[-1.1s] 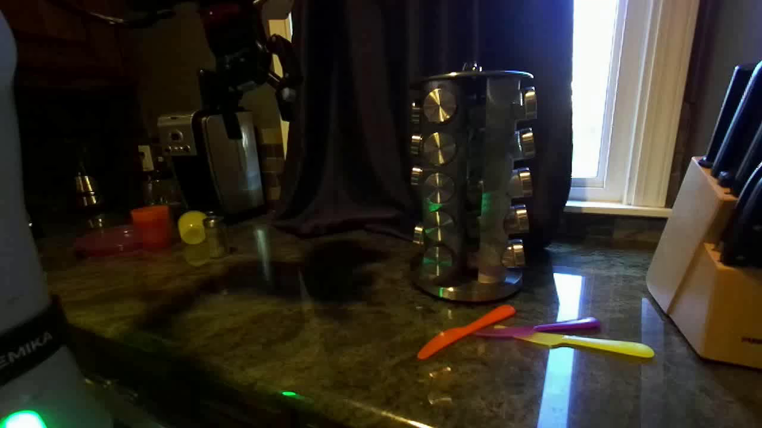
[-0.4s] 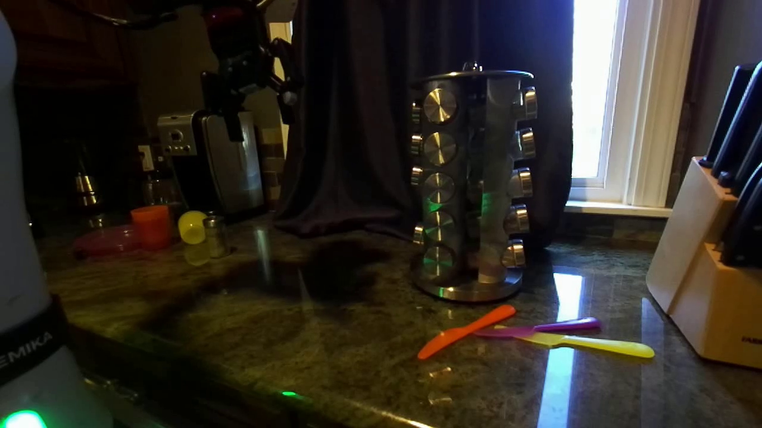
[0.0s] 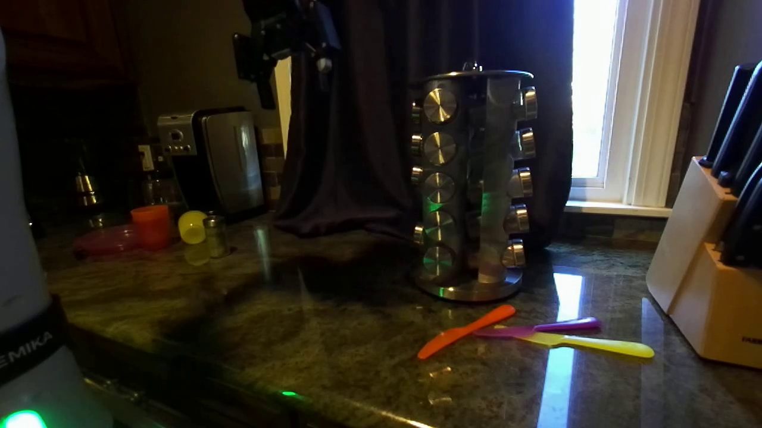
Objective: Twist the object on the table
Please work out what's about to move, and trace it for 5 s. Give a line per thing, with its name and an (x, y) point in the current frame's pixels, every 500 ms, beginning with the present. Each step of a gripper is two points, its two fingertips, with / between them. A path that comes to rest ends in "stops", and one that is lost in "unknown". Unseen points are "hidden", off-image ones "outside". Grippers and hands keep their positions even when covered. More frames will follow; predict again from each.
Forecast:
gripper: (323, 94)/(272, 110) (394, 44)/(330, 65) (452, 37)/(387, 49) (464, 37)/(404, 41) (465, 39)/(406, 43) (479, 41)/(418, 44) (492, 49)/(433, 51) (485, 65)/(456, 66) (487, 68)/(447, 71) (476, 65)/(464, 67) (470, 66)/(458, 68)

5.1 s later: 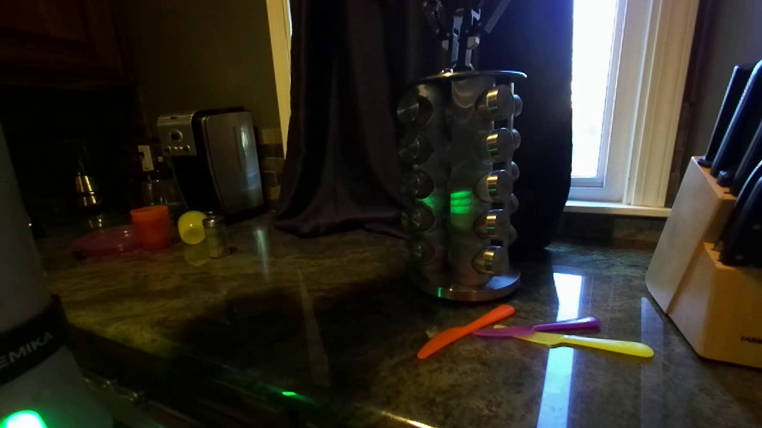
gripper: (467, 67)/(457, 68) (465, 68)/(456, 68) (461, 69)/(455, 69) (480, 68)/(472, 70) (494, 44)/(473, 56) (430, 17)/(401, 35) (355, 36)/(326, 57) (345, 44)/(321, 67) stops

